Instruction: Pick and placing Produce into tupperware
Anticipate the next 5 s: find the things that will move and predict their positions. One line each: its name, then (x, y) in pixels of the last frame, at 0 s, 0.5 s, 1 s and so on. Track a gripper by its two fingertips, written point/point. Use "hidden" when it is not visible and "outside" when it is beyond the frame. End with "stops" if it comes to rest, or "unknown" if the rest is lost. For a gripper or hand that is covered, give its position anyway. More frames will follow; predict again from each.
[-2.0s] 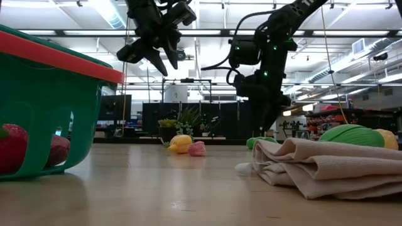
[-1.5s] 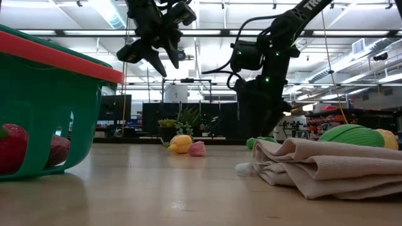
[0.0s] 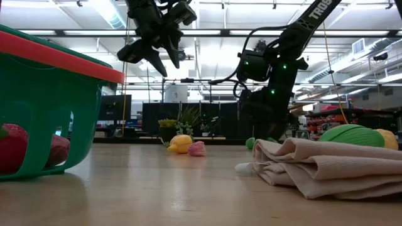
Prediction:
green basket with red rim: (50, 104) (50, 104) (50, 104) (50, 104) (50, 104) (50, 104) (51, 92) (57, 93) (54, 99) stops
green toy vegetable: (262, 144) (261, 143) (237, 113) (208, 73) hidden (20, 20) hidden hidden hidden hidden hidden
red toy strawberry: (11, 149) (11, 149) (11, 149) (11, 149) (11, 149) (11, 149) (5, 152) (33, 151) (24, 146) stops
reddish-brown toy vegetable: (51, 151) (51, 151) (51, 151) (51, 151) (51, 151) (51, 151) (25, 148) (68, 151) stops
robot's left gripper: (166, 77)/(178, 70) (179, 62)/(187, 55) (172, 21)/(176, 15) outside outside outside outside outside outside (147, 17)/(150, 10) (161, 64)/(174, 54)
robot's right gripper: (257, 150)/(268, 149) (259, 149)/(264, 149) (243, 128)/(248, 131) (173, 13)/(176, 26) outside outside/(15, 10) outside outside outside/(9, 27) outside outside

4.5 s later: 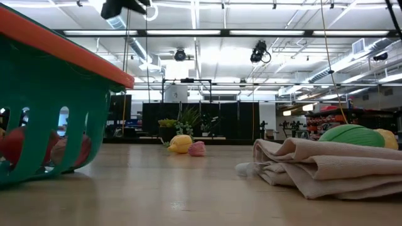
yellow toy banana: (180, 144) (180, 144) (180, 144) (180, 144) (180, 144) (180, 144) (178, 144) (176, 144) (174, 144) (184, 135) (197, 96)
robot's left gripper: (147, 17)/(150, 10) (161, 64)/(174, 54) (175, 102)/(193, 94) (171, 122)/(193, 115) (169, 137)/(192, 132) (169, 137)/(191, 132) (170, 144)/(192, 140) (169, 150)/(191, 147) (173, 150)/(188, 147) (176, 149)/(191, 145) (214, 112)/(228, 98)
robot's right gripper: outside outside outside outside/(265, 3) (261, 4)/(266, 8) stops

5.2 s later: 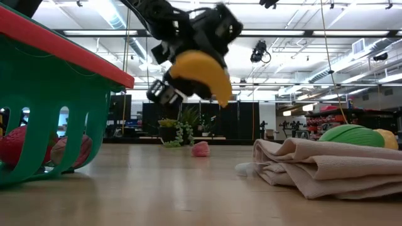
green basket with red rim: (54, 99) (54, 99) (54, 99) (56, 94) (57, 89) (58, 87) (58, 87) (54, 90) (52, 95) stops
green toy vegetable: hidden hidden hidden hidden (5, 127) (14, 132) (28, 142) (26, 153) (26, 158) stops
yellow toy banana: (202, 73) (119, 44) (36, 15) (28, 55) (19, 96) hidden hidden hidden hidden hidden hidden
red toy strawberry: (26, 146) (26, 146) (26, 146) (27, 146) (28, 146) hidden hidden (36, 142) stops
reddish-brown toy vegetable: (70, 151) (70, 151) (70, 151) (66, 151) stops
robot's left gripper: (206, 88)/(222, 69) (139, 6)/outside (3, 6)/outside outside outside outside outside outside/(7, 55) (27, 43)/(28, 12) (168, 43)/(182, 21) (202, 101)/(211, 89)

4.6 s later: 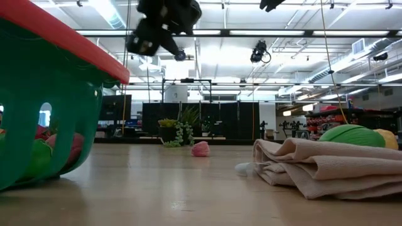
robot's left gripper: (178, 57)/(190, 39) (202, 108)/(212, 98) (196, 129)/(203, 125) (195, 140)/(200, 139) (198, 152)/(202, 153) (198, 155)/(201, 155) (172, 112)/(173, 111) outside outside outside outside
robot's right gripper: (261, 10)/(267, 12) (261, 9)/(267, 12) (260, 9)/(267, 12) (260, 9)/(267, 12) (260, 9)/(267, 12) (260, 9)/(267, 12) (260, 9)/(267, 12) (260, 9)/(267, 12) (260, 9)/(267, 12) (260, 8)/(267, 12) outside/(265, 5)

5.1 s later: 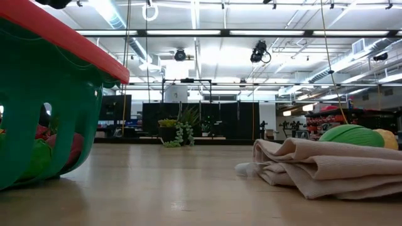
robot's left gripper: outside outside (162, 30)/(160, 21) (206, 36)/(210, 26) (209, 38)/(214, 26) stops
robot's right gripper: outside/(264, 4) (275, 9)/(281, 12) outside/(291, 7) (335, 24)/(336, 33) (393, 84)/(388, 81) (396, 124)/(390, 117) (374, 139)/(376, 131) (371, 139)/(373, 132) (375, 147)/(377, 140) stops

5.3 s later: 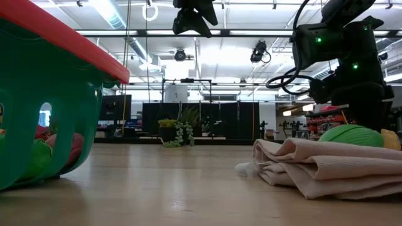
green toy vegetable: (26, 159) (26, 159) (26, 159) (26, 159) (26, 159) (26, 159) (26, 159) (26, 159) (26, 159) (26, 159) (36, 159)
yellow toy pineapple: (384, 142) (346, 127) (286, 74) (262, 48) hidden hidden hidden hidden hidden hidden hidden
red toy strawberry: (35, 141) (35, 141) (35, 141) (35, 141) (35, 141) (35, 141) (35, 141) (35, 141) (35, 141) (35, 141) (43, 140)
reddish-brown toy vegetable: (64, 151) (64, 151) (64, 151) (64, 151) (64, 151) (64, 151) (64, 151) (64, 151) (64, 151) (64, 151) (78, 150)
robot's left gripper: (209, 38)/(214, 27) (200, 42)/(205, 31) (150, 33)/(143, 17) (114, 17)/outside (111, 7)/outside (124, 3)/outside (128, 9)/(130, 2) (128, 9)/(130, 3) (128, 12)/(130, 6) stops
robot's right gripper: (373, 146)/(378, 142) (340, 129)/(347, 128) (278, 73)/(287, 80) (255, 41)/(265, 52) outside/(232, 10) outside outside outside outside/(2, 24) outside/(17, 48) outside/(16, 61)

